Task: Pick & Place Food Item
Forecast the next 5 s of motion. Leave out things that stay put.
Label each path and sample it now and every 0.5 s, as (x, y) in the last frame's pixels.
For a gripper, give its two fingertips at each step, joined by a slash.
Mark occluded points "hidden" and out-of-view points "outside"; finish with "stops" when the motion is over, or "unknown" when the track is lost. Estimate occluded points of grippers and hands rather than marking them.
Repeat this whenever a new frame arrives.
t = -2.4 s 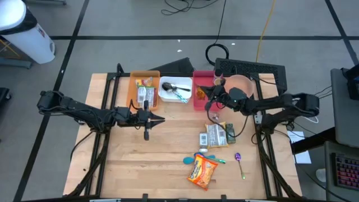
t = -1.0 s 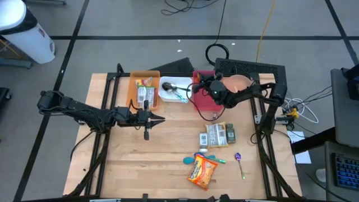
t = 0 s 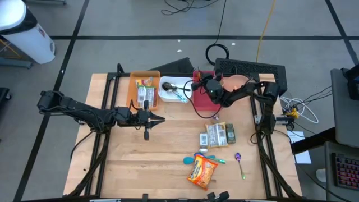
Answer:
robot's left gripper: (165, 119)/(165, 121) (165, 119)/(165, 121) (165, 119)/(165, 121) (165, 119)/(165, 121) (165, 119)/(165, 121) (165, 119)/(165, 121) (165, 122)/(165, 124) (165, 126)/(165, 128) (165, 127)/(163, 134) (165, 124)/(162, 135) (165, 124)/(162, 136)
robot's right gripper: (200, 72)/(200, 72) (201, 71)/(201, 71) (201, 71)/(201, 71) (201, 71)/(202, 71) (200, 72)/(203, 70) (194, 74)/(200, 70) (192, 86)/(198, 80) (198, 119)/(201, 111) (198, 125)/(200, 116) (201, 128)/(202, 119) (209, 128)/(210, 120)

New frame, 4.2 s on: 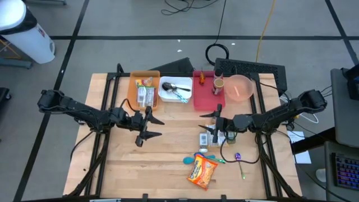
robot's left gripper: (165, 125)/(162, 135) (165, 124)/(162, 136) (165, 124)/(162, 136) (165, 124)/(162, 136) (165, 125)/(163, 136) (165, 124)/(163, 135) (166, 124)/(163, 136) (179, 128)/(176, 141) (184, 126)/(182, 139) (185, 129)/(182, 141) (183, 130)/(181, 142)
robot's right gripper: (198, 125)/(200, 117) (206, 131)/(206, 122) (210, 124)/(212, 117) (210, 131)/(210, 123) (210, 142)/(209, 134) (206, 144)/(204, 136) (206, 146)/(203, 138) (209, 154)/(204, 144) (210, 156)/(206, 145) (205, 148)/(203, 138) (207, 146)/(206, 139)

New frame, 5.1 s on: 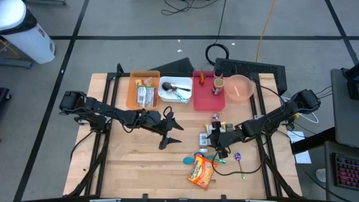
white-capped spice jar: (203, 142) (199, 140) (194, 137) (190, 136) (190, 136) (189, 136) (186, 136) stops
robot's left gripper: (183, 130)/(181, 142) (183, 130)/(181, 142) (183, 130)/(181, 142) (182, 130)/(180, 142) (178, 133)/(177, 144) (179, 136)/(177, 146) (178, 133)/(177, 143) (177, 129)/(177, 140) (178, 128)/(177, 139) (176, 125)/(176, 136) (171, 124)/(171, 135)
robot's right gripper: (207, 145)/(206, 139) (206, 147)/(205, 142) (195, 141)/(194, 136) (192, 141)/(192, 137) (197, 151)/(196, 149) (194, 144)/(194, 144) (185, 144)/(185, 144) (180, 141)/(180, 141) (186, 136)/(184, 129) (186, 126)/(186, 116) (188, 132)/(186, 122)

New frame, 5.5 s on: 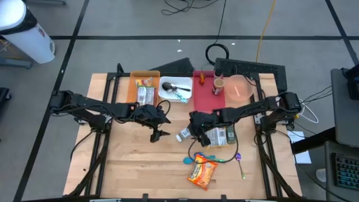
white-capped spice jar: (185, 134) (185, 134) (185, 134) (185, 133) (186, 133) (186, 132) (189, 124) (194, 118) (196, 118) (194, 120) (192, 122)
robot's left gripper: (171, 123)/(170, 134) (170, 123)/(169, 134) (169, 124)/(169, 135) (169, 124)/(169, 135) (169, 124)/(169, 135) (169, 124)/(168, 135) (169, 124)/(168, 135) (172, 118)/(173, 130) (186, 118)/(187, 130) (192, 119)/(192, 130) (193, 118)/(193, 130)
robot's right gripper: (190, 138)/(187, 128) (185, 141)/(180, 132) (185, 136)/(181, 128) (187, 135)/(183, 126) (187, 136)/(184, 129) (189, 135)/(186, 129) (192, 129)/(190, 122) (193, 121)/(192, 114) (195, 127)/(195, 119) (195, 127)/(194, 119) (192, 127)/(191, 119)

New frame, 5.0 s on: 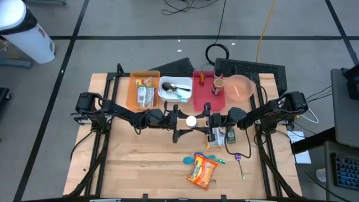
white-capped spice jar: (192, 122) (192, 121) (192, 121) (192, 121) (191, 122) (189, 122) (189, 122) (187, 122) (185, 122) stops
robot's left gripper: (193, 118)/(193, 130) (193, 119)/(193, 128) (193, 119)/(193, 128) (193, 120)/(193, 129) (193, 119)/(193, 129) (192, 119)/(193, 129) (192, 119)/(193, 127) (187, 121)/(188, 129) (180, 121)/(181, 129) stops
robot's right gripper: (192, 127)/(191, 119) (192, 126)/(191, 118) (192, 127)/(191, 119) (192, 127)/(191, 119) (192, 127)/(191, 119) (189, 128)/(188, 120) (189, 127)/(188, 119) (190, 132)/(188, 118) (186, 132)/(184, 119) (185, 131)/(184, 118) (184, 128)/(183, 119)

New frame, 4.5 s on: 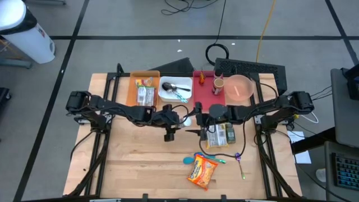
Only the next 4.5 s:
white-capped spice jar: (183, 123) (183, 123) (184, 123) (186, 121) (199, 104) (208, 98) (215, 99) (219, 100) stops
robot's left gripper: (179, 120)/(180, 128) (179, 120)/(180, 128) (180, 119)/(181, 129) (180, 116)/(181, 130) (174, 119)/(174, 133) (174, 119)/(174, 134) (174, 119)/(174, 133) stops
robot's right gripper: (185, 131)/(184, 118) (184, 128)/(183, 119) (184, 128)/(183, 120) (186, 125)/(186, 117) (197, 105)/(198, 98) (206, 99)/(208, 92) (213, 98)/(216, 92) (216, 101)/(219, 95) (216, 103)/(220, 95) (218, 100)/(222, 91)

